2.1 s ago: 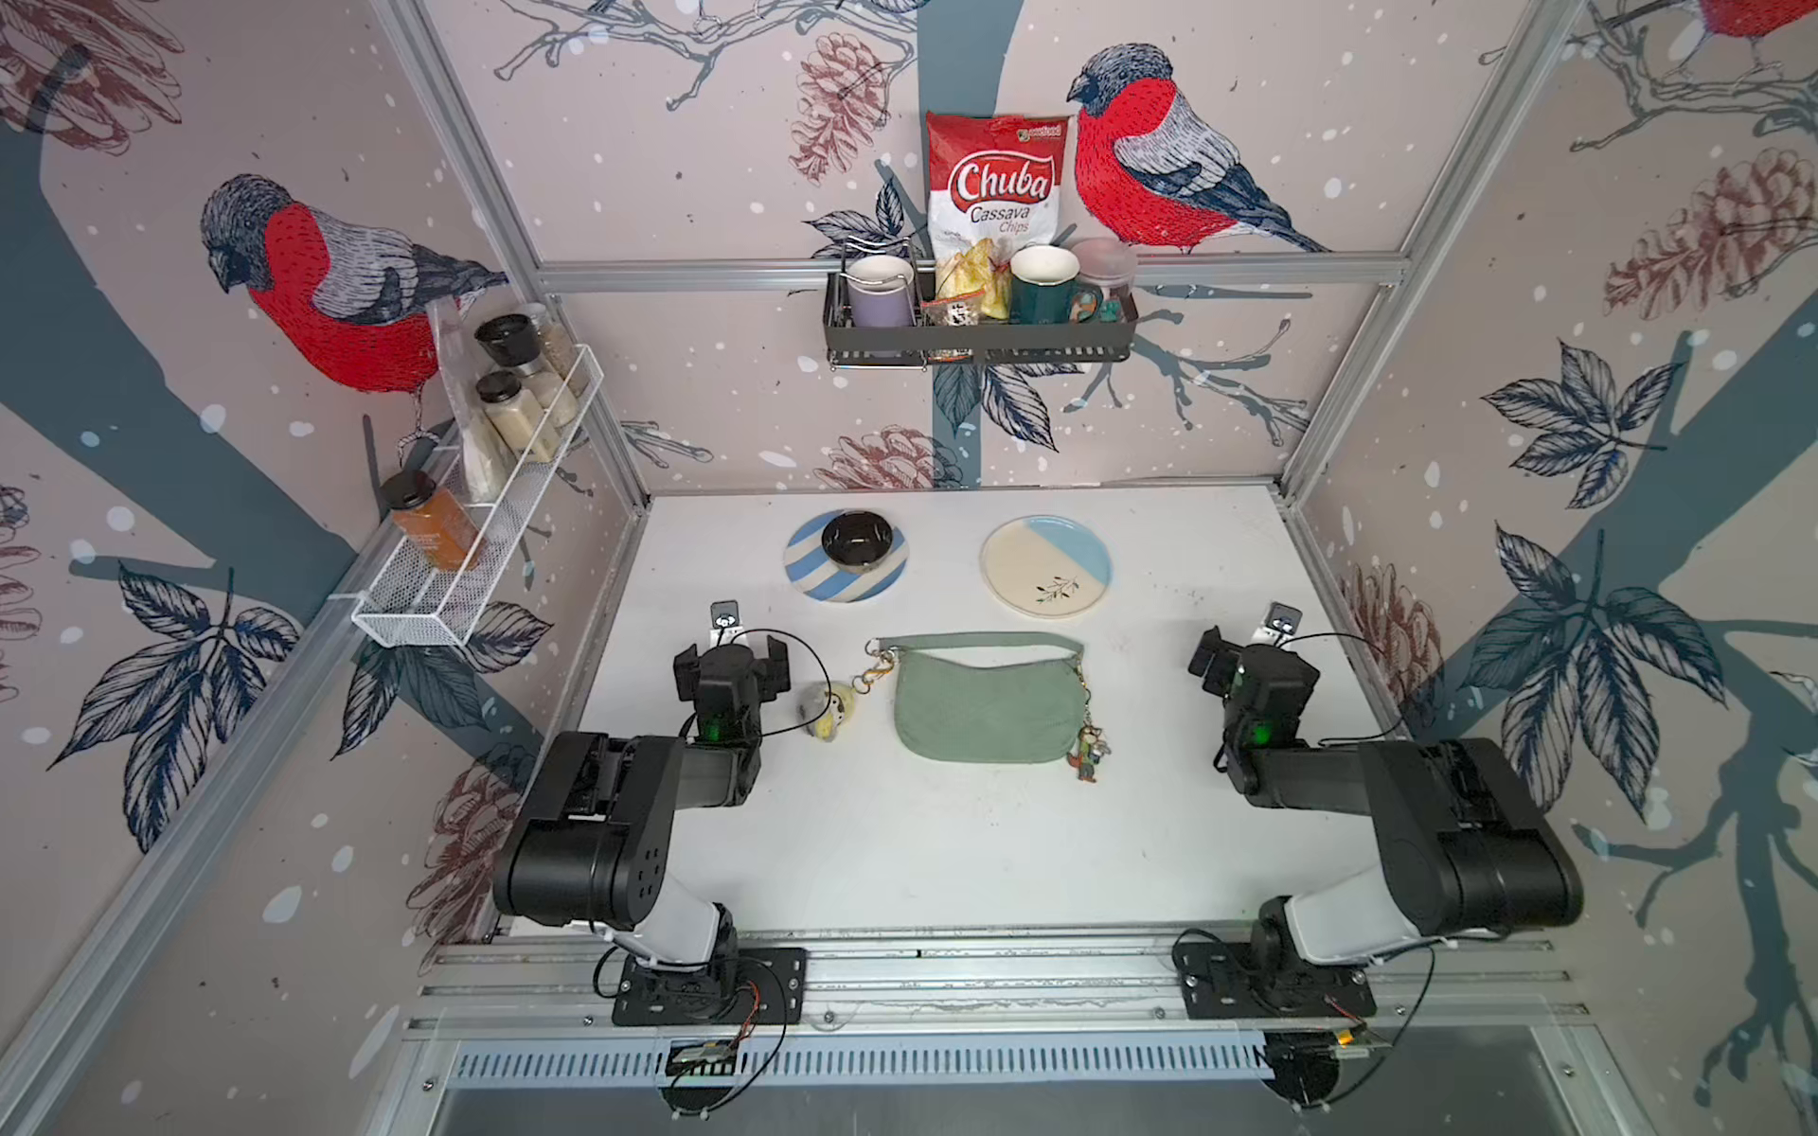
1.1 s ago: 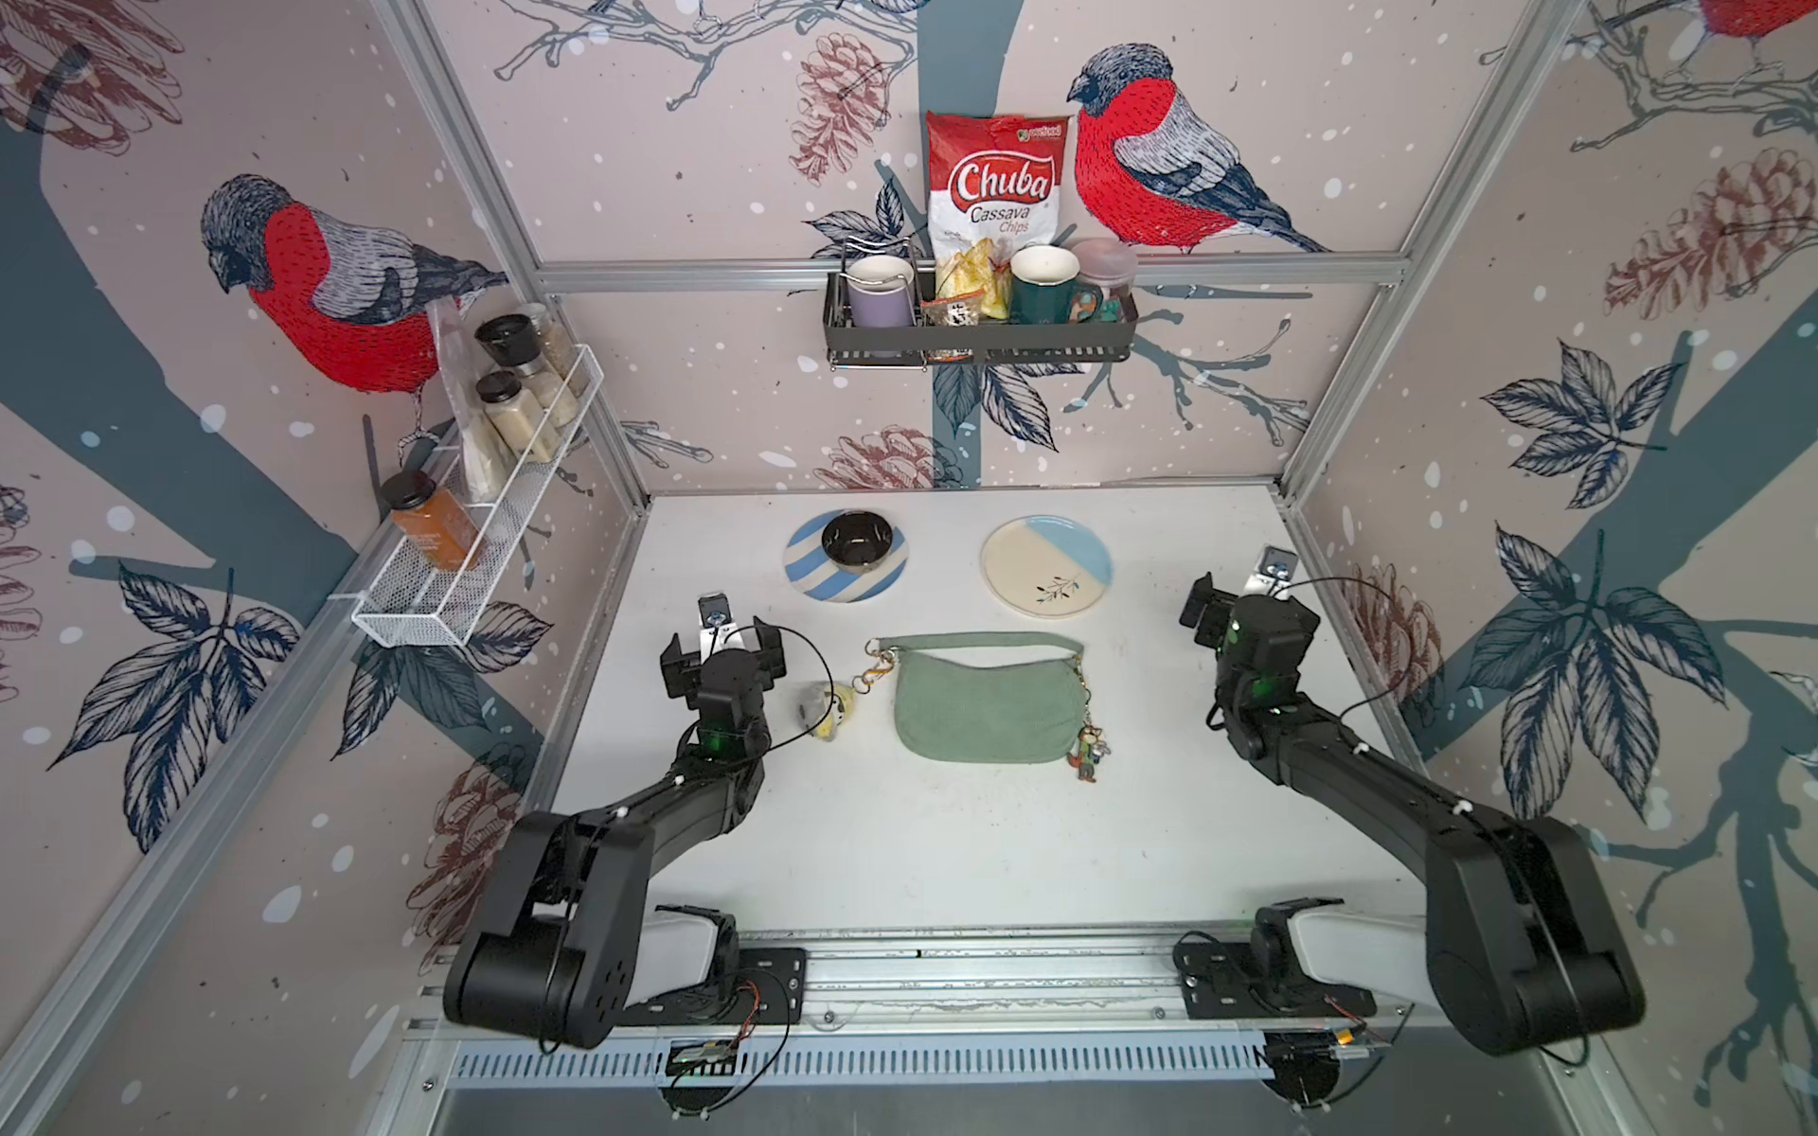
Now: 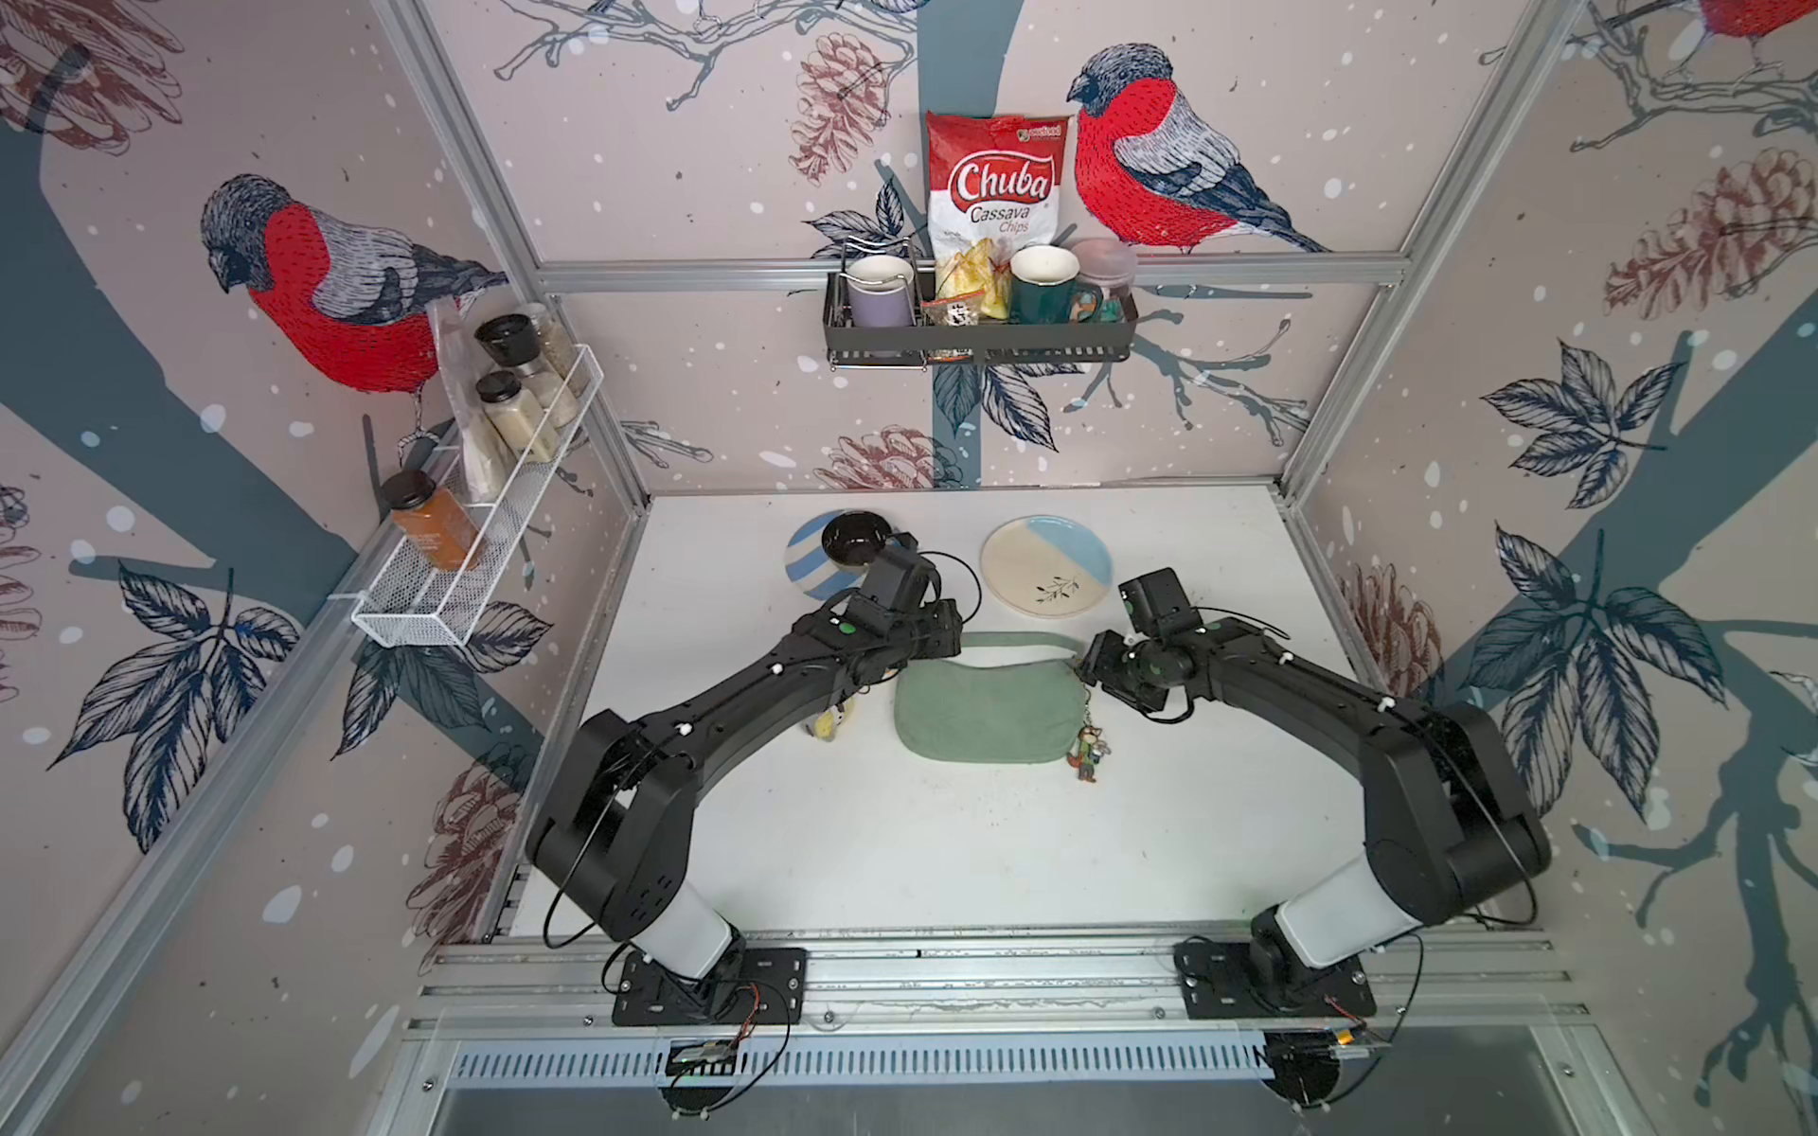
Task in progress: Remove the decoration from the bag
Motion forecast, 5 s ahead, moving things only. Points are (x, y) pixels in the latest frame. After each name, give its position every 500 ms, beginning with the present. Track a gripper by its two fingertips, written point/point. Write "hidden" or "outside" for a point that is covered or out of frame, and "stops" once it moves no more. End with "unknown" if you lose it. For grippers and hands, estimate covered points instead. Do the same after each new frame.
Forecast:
green shoulder bag: (988, 704) (988, 704) (1006, 704) (1019, 705) (1005, 704) (969, 696) (954, 693) (954, 694) (954, 699) (949, 684) (965, 679)
small colorful figurine keychain: (1088, 750) (1088, 750) (1103, 745) (1119, 747) (1114, 741) (1100, 725) (1094, 719) (1093, 718) (1091, 716) (1051, 673) (1055, 659)
robot's left gripper: (918, 625)/(959, 622) (937, 633)/(979, 631) (884, 637)/(927, 631) (911, 636)/(953, 633) (952, 627)/(991, 623) (985, 639)/(1023, 630) (1012, 639)/(1053, 640) (1019, 648)/(1053, 653) (1040, 652)/(1044, 652) (1042, 616)/(1044, 615) (1048, 590)/(1050, 589)
robot's right gripper: (1080, 671)/(1112, 688) (1052, 674)/(1082, 693) (1087, 686)/(1111, 691) (1087, 662)/(1122, 676) (1075, 693)/(1087, 697) (1025, 670)/(1043, 669) (1104, 647)/(1129, 662) (1106, 660)/(1129, 675) (1093, 668)/(1112, 680) (1074, 661)/(1090, 664) (1061, 633)/(1080, 631)

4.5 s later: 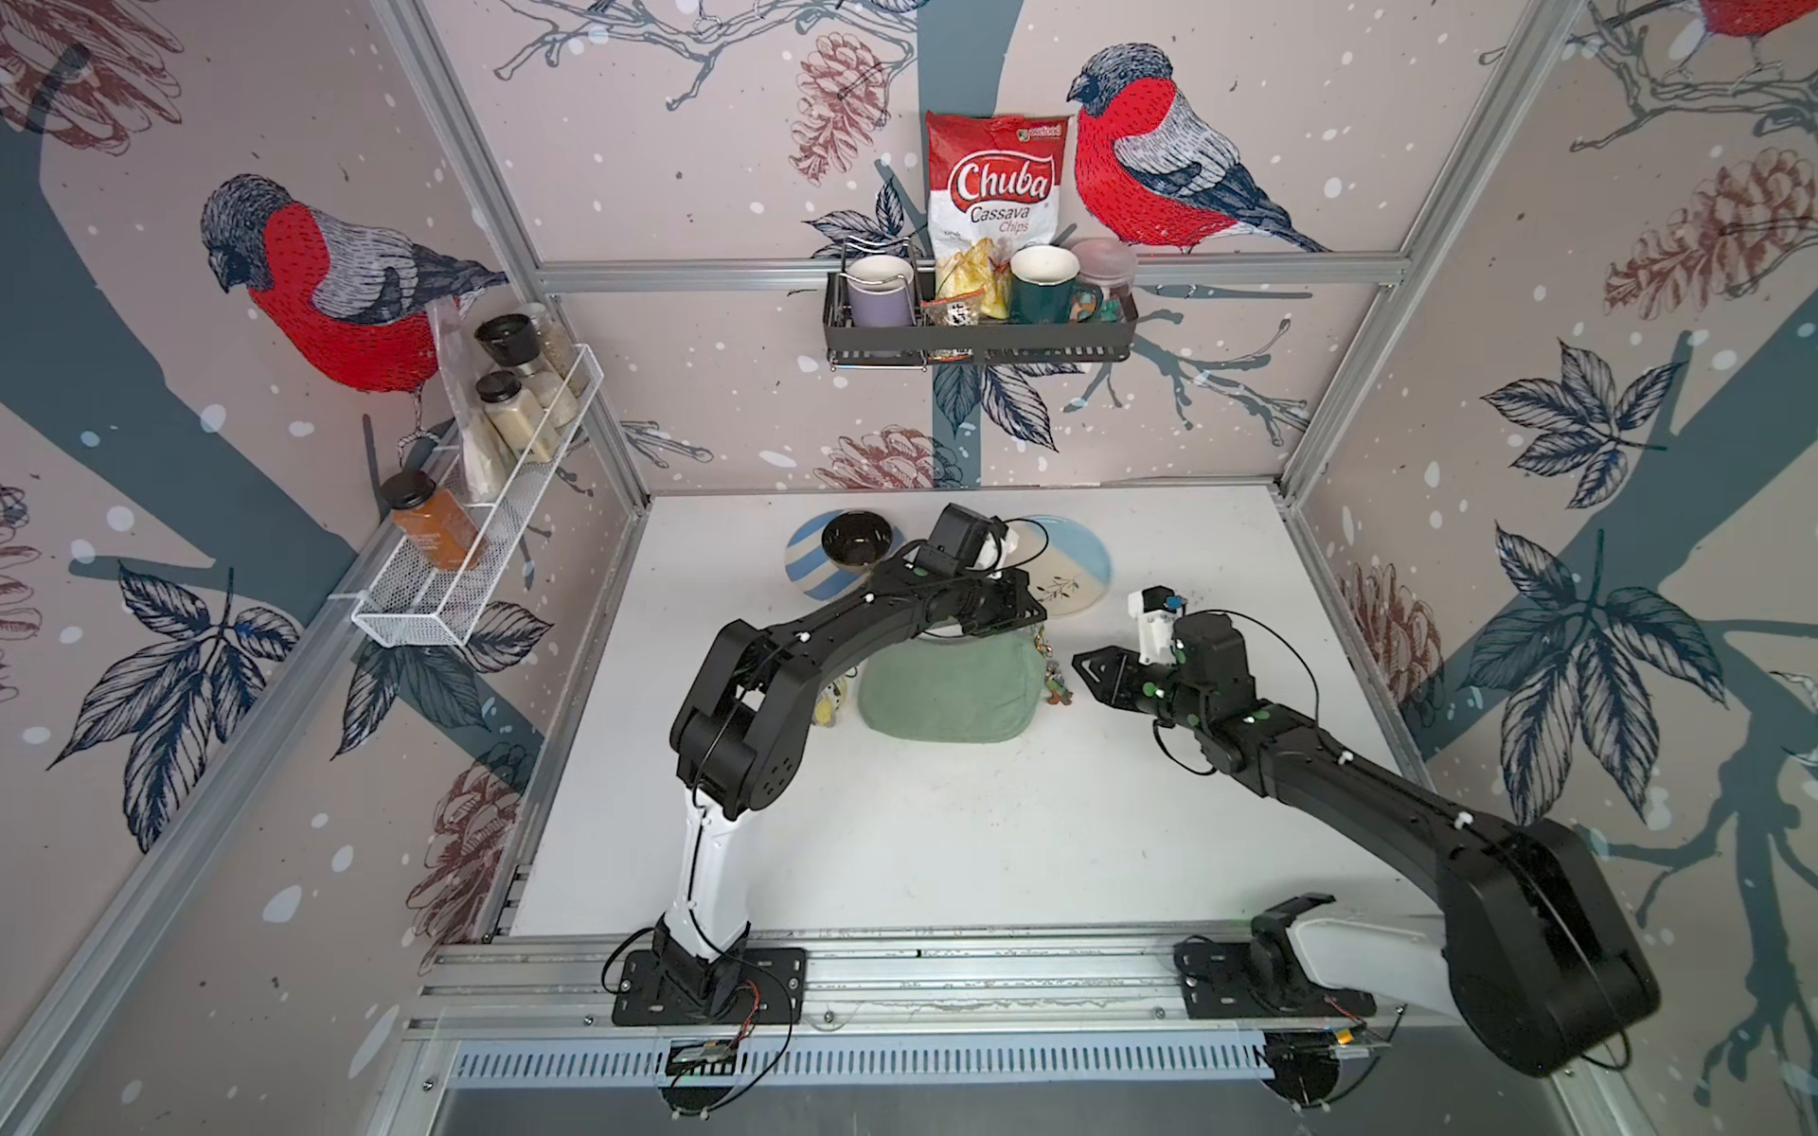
robot's left gripper: (1042, 616)/(1044, 615) (1048, 590)/(1050, 589) (1038, 586)/(1040, 586) (1040, 587)/(1043, 587) (1037, 582)/(1039, 582) (1037, 580)/(1039, 580) (1035, 579)/(1038, 578) (1015, 566)/(1034, 557) (1012, 577)/(1040, 570) (969, 590)/(999, 576) (1026, 637)/(1062, 648)
robot's right gripper: (1074, 661)/(1090, 664) (1061, 633)/(1079, 631) (1054, 618)/(1081, 615) (1032, 612)/(1054, 611) (1034, 601)/(1040, 601) (1039, 597)/(1040, 597) (1037, 596)/(1039, 596) (1044, 608)/(1046, 609) (1025, 609)/(1028, 609) (1018, 618)/(1020, 617) (1121, 662)/(1130, 666)

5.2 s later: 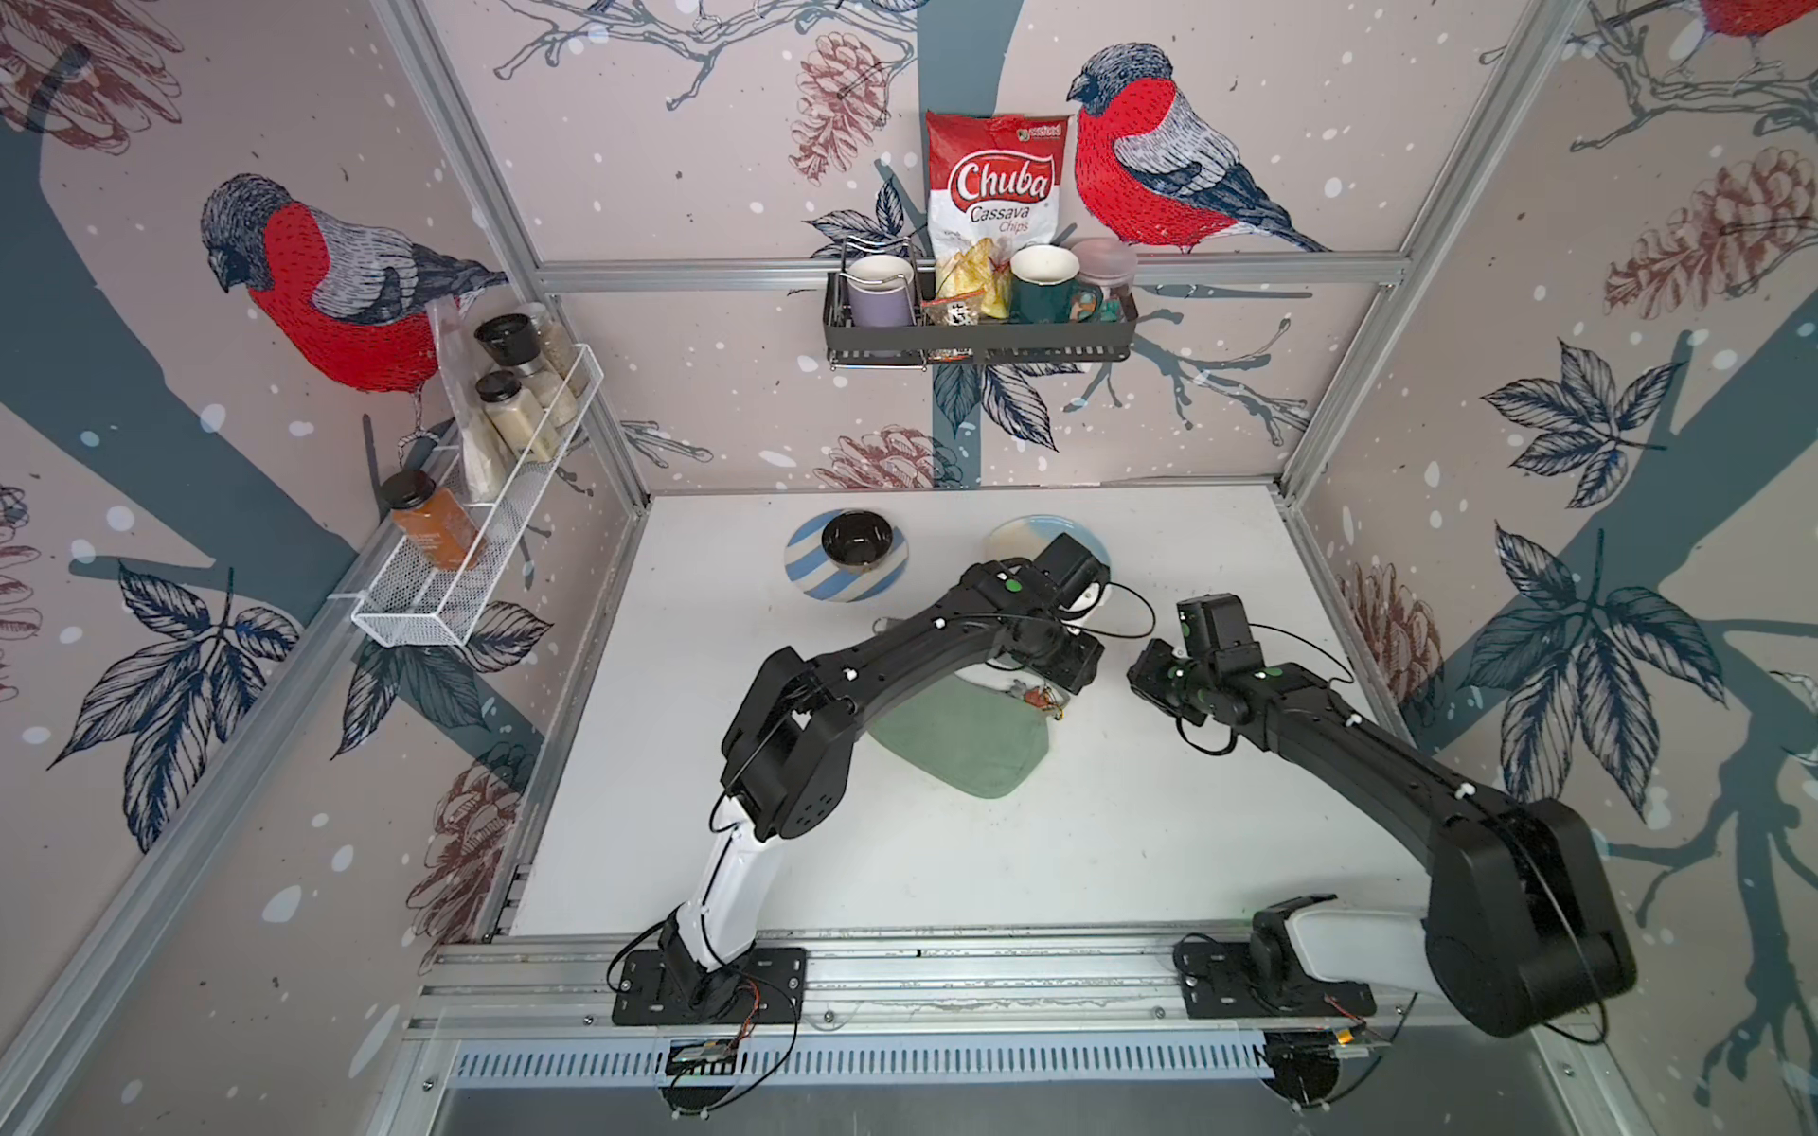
green shoulder bag: (954, 719) (954, 719) (954, 719) (954, 718) (973, 706) (991, 693) (1009, 698) (1028, 703) (1020, 693) (1003, 688) (1028, 718)
small colorful figurine keychain: (1040, 699) hidden hidden hidden hidden (1062, 653) hidden hidden hidden hidden (1094, 736)
yellow round charm keychain: hidden (832, 684) (832, 684) (832, 684) (854, 677) (875, 670) (913, 668) (950, 665) stops
robot's left gripper: (1055, 657)/(1089, 676) (1041, 691)/(1071, 717) (1043, 707)/(1069, 725) (1047, 708)/(1055, 713) (1027, 649)/(1029, 650) (1055, 623)/(1057, 622) (1071, 622)/(1073, 621) (1070, 637)/(1074, 635) (1050, 624)/(1060, 616) (1028, 611)/(1041, 606) (1083, 683)/(1110, 681)
robot's right gripper: (1130, 673)/(1141, 681) (1152, 680)/(1162, 688) (1150, 686)/(1160, 694) (1147, 687)/(1156, 695) (1101, 672)/(1111, 675) (1080, 632)/(1093, 628) (1062, 633)/(1089, 616) (1052, 612)/(1084, 596) (1043, 618)/(1071, 603) (1034, 616)/(1053, 604) (1133, 638)/(1155, 652)

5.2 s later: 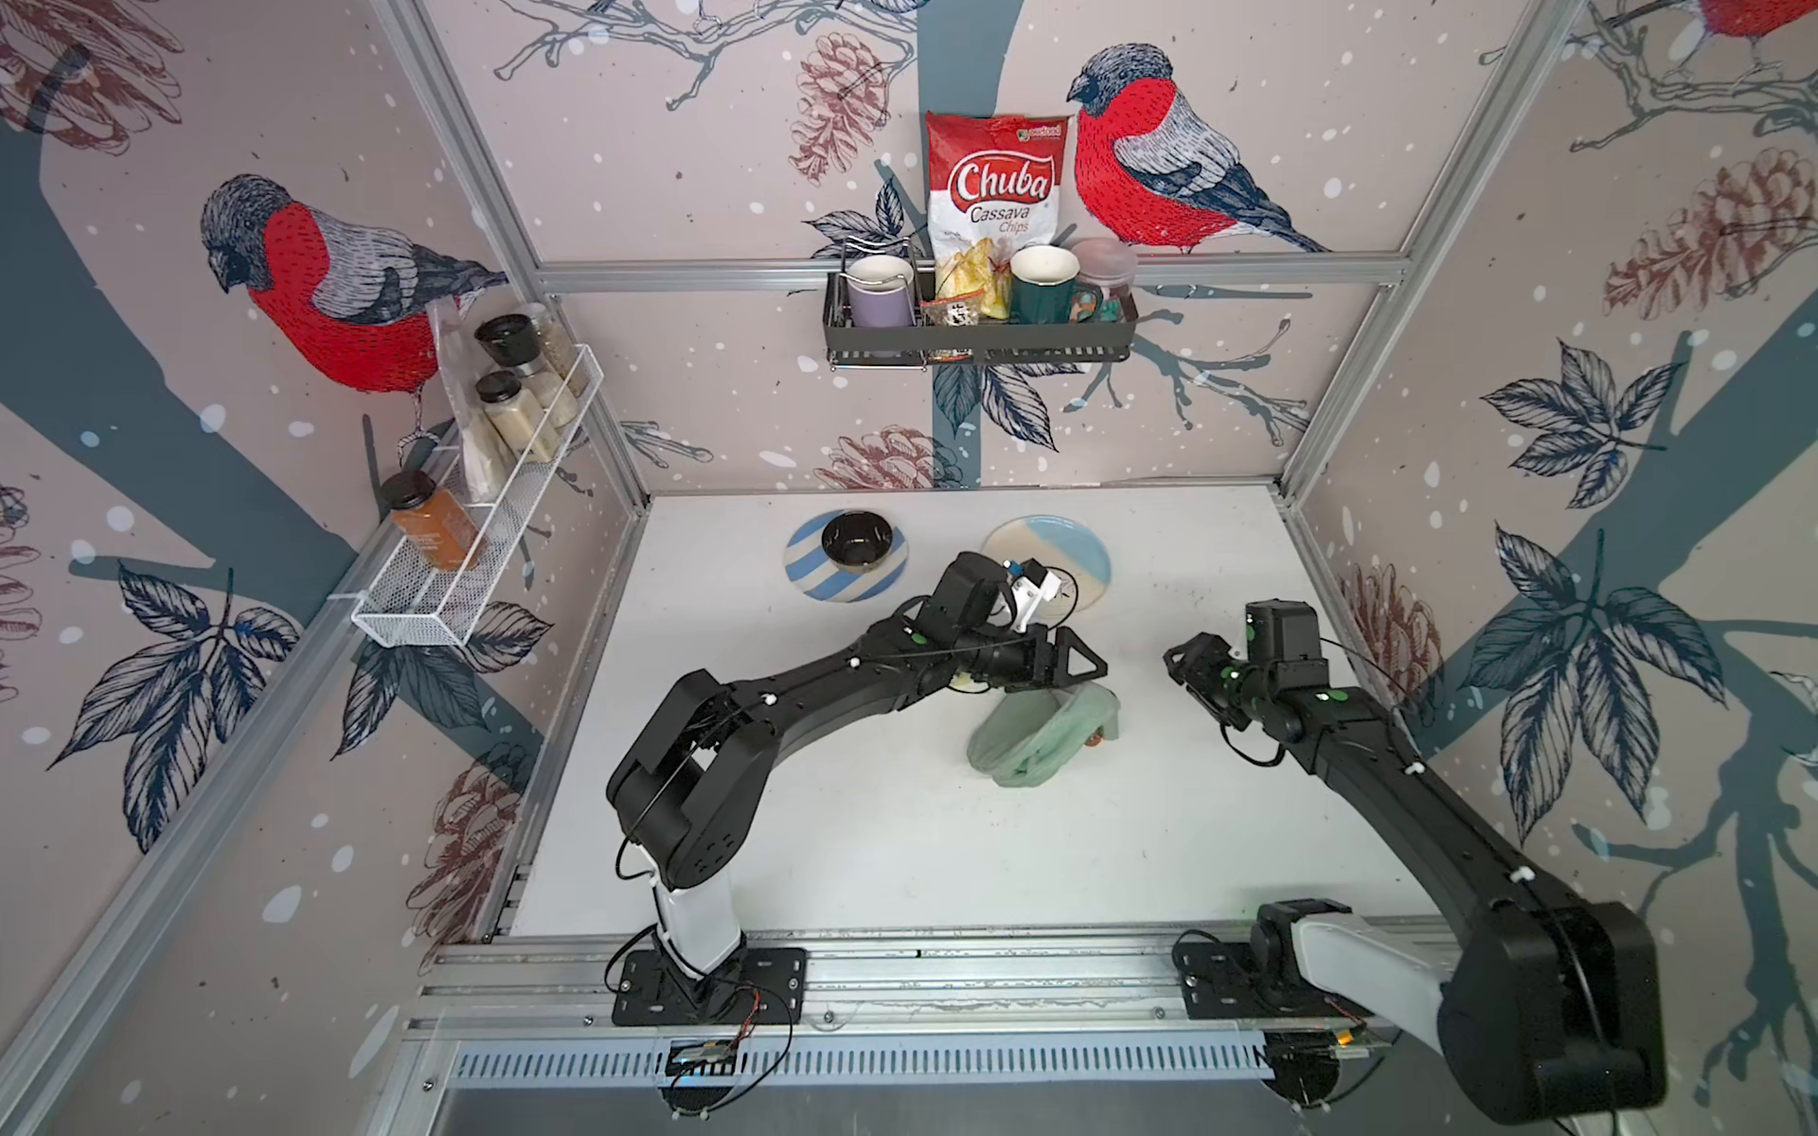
green shoulder bag: (1042, 733) (1080, 787) (1080, 787) (1069, 771) (1038, 739) (1029, 717) (1036, 709) (1022, 705) (1017, 700) (1011, 700) (988, 712)
yellow round charm keychain: (963, 667) (963, 667) (963, 667) (960, 667) (936, 663) (943, 651) hidden (926, 645) (926, 645) hidden hidden
robot's left gripper: (1068, 674)/(1106, 669) (1030, 665)/(1081, 676) (876, 590)/(944, 594) (851, 591)/(913, 598) (909, 620)/(962, 657) (988, 688)/(1025, 759) (1025, 658)/(1065, 727) (1047, 674)/(1086, 737) (1059, 677)/(1081, 702) (1061, 686)/(1063, 689) (1031, 668)/(1032, 670)
robot's right gripper: (1166, 656)/(1191, 680) (1129, 694)/(1171, 718) (1109, 722)/(1136, 724) (1086, 655)/(1089, 655) (1050, 612)/(1052, 612) (1047, 591)/(1049, 591) (1027, 599)/(1028, 599) (1023, 596)/(1025, 596) (1030, 586)/(1031, 586) (1027, 586)/(1028, 586) (1075, 595)/(1093, 601)

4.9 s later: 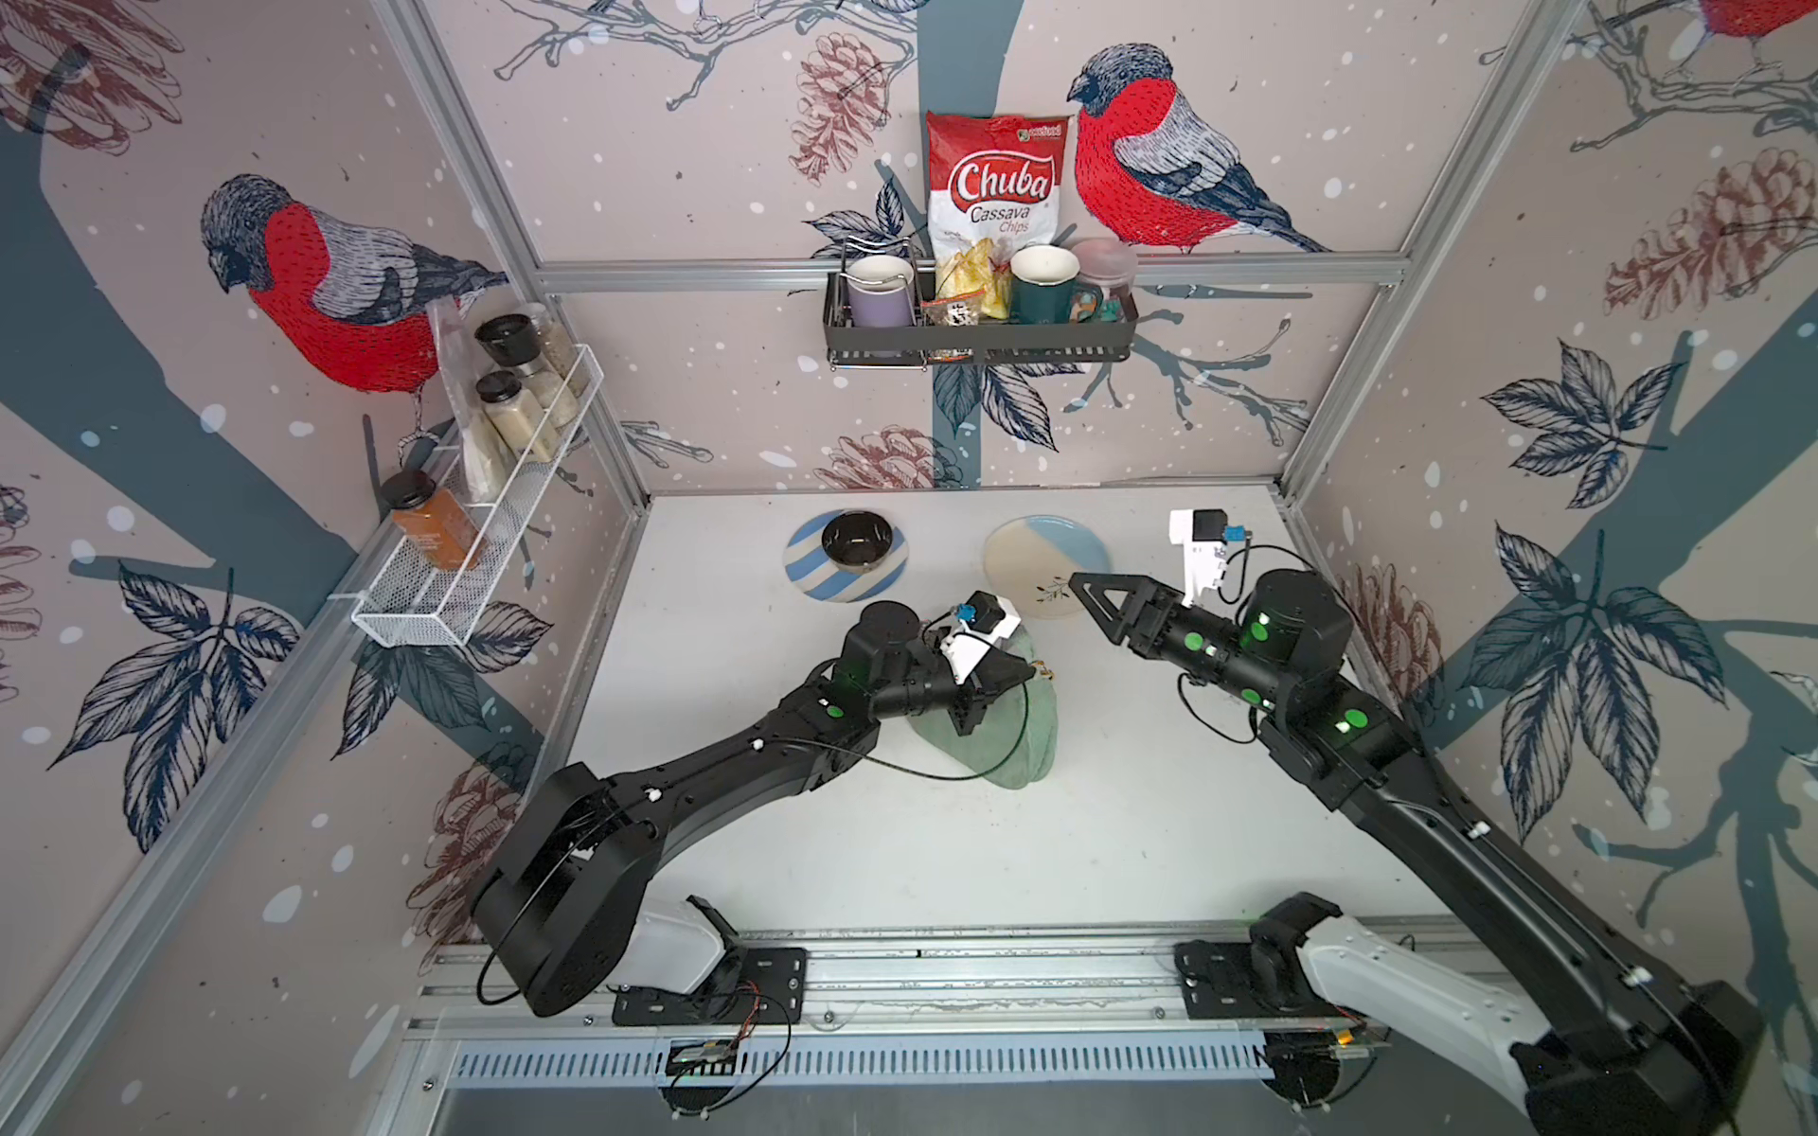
green shoulder bag: (988, 710) (988, 721) (997, 733) (996, 730) (987, 730) (966, 730) (964, 733) (980, 738) (997, 737) (1018, 723) (1034, 714)
robot's left gripper: (1032, 669)/(1033, 671) (1015, 664)/(1015, 666) (1005, 664)/(1005, 666) (999, 658)/(999, 660) (995, 654)/(995, 657) (991, 648)/(991, 651) (980, 632)/(983, 640) (955, 608)/(973, 623) (985, 634)/(1000, 632) (1026, 616)/(1027, 615) (1003, 605)/(1004, 605)
robot's right gripper: (1070, 581)/(1089, 587) (1046, 635)/(1051, 638) (1015, 656)/(1010, 657) (1016, 660)/(1007, 660) (1002, 658)/(1000, 657) (1002, 680)/(1000, 677) (994, 670)/(995, 670) (1009, 686)/(1011, 684) (1020, 677)/(1022, 674) (1037, 666)/(1038, 664) (1064, 651)/(1065, 649)

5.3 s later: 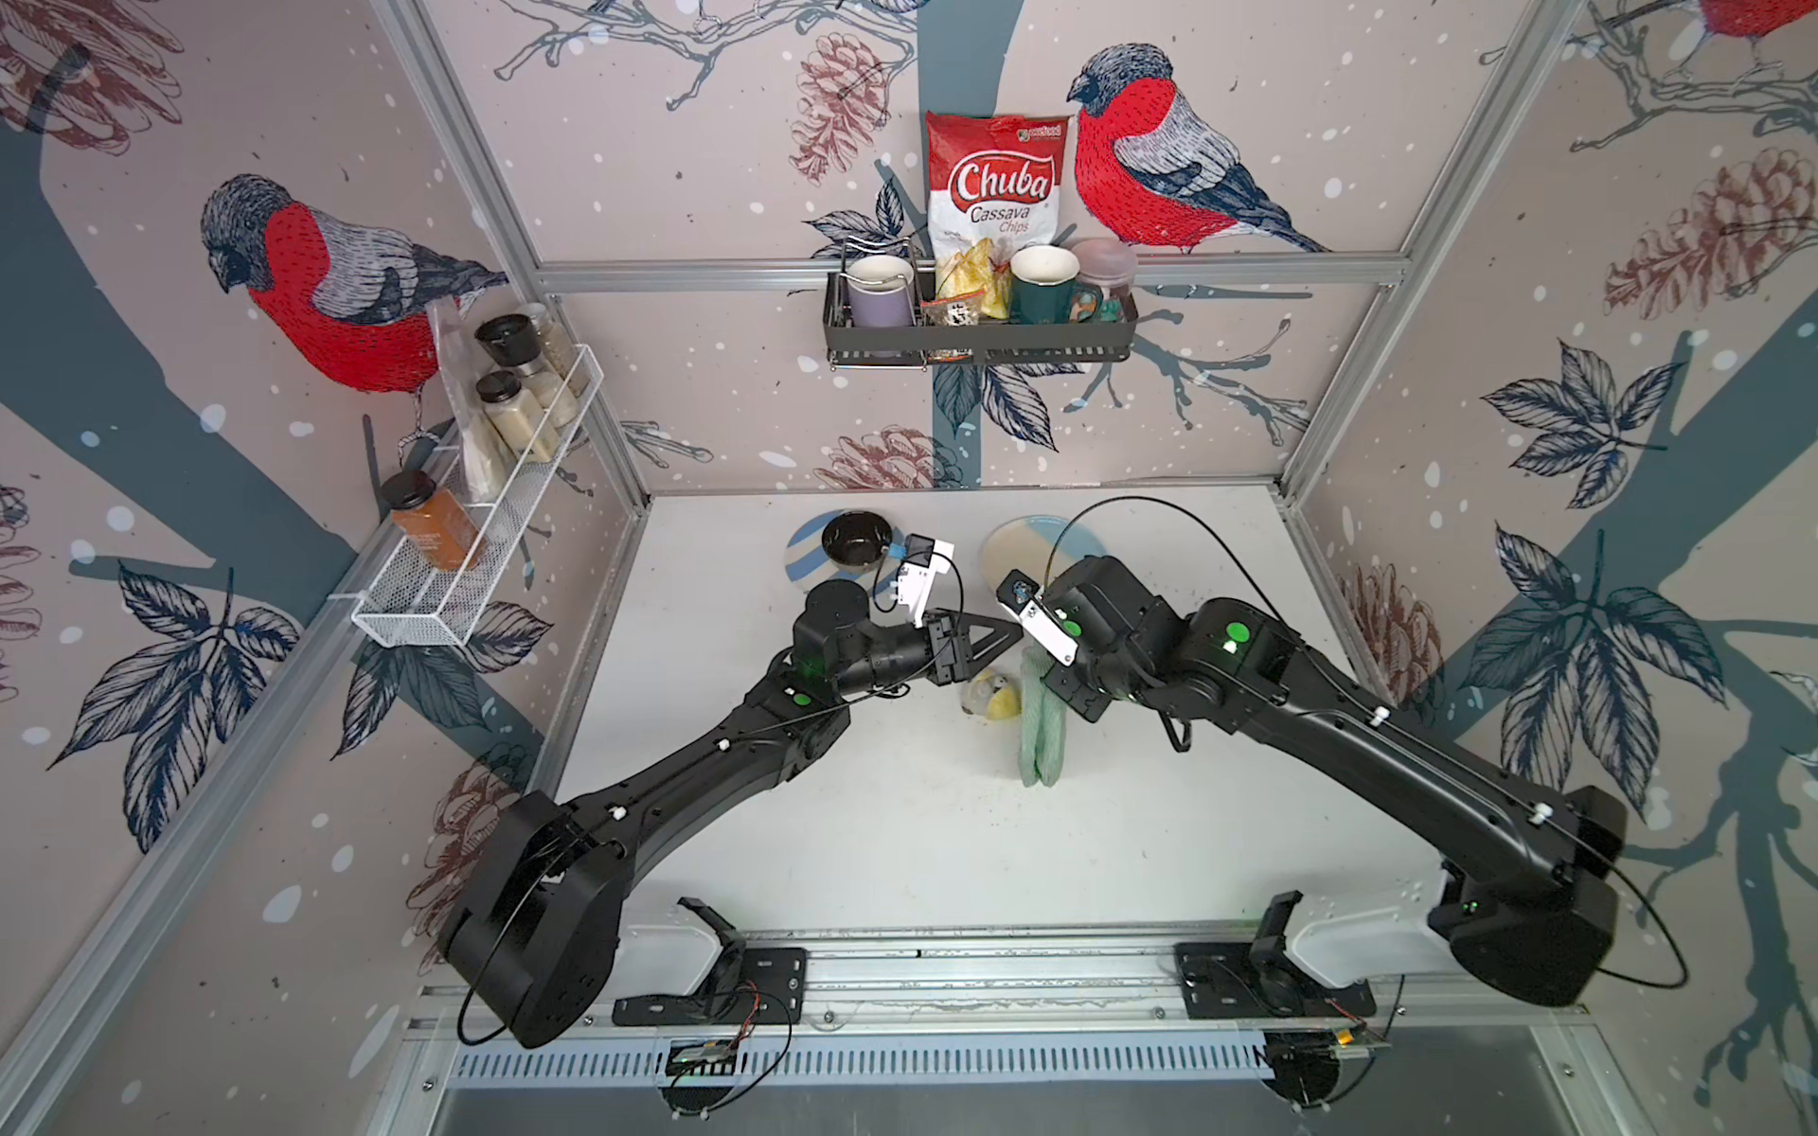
green shoulder bag: (1040, 713) (1043, 716) (1039, 719) (1010, 720) (987, 721) stops

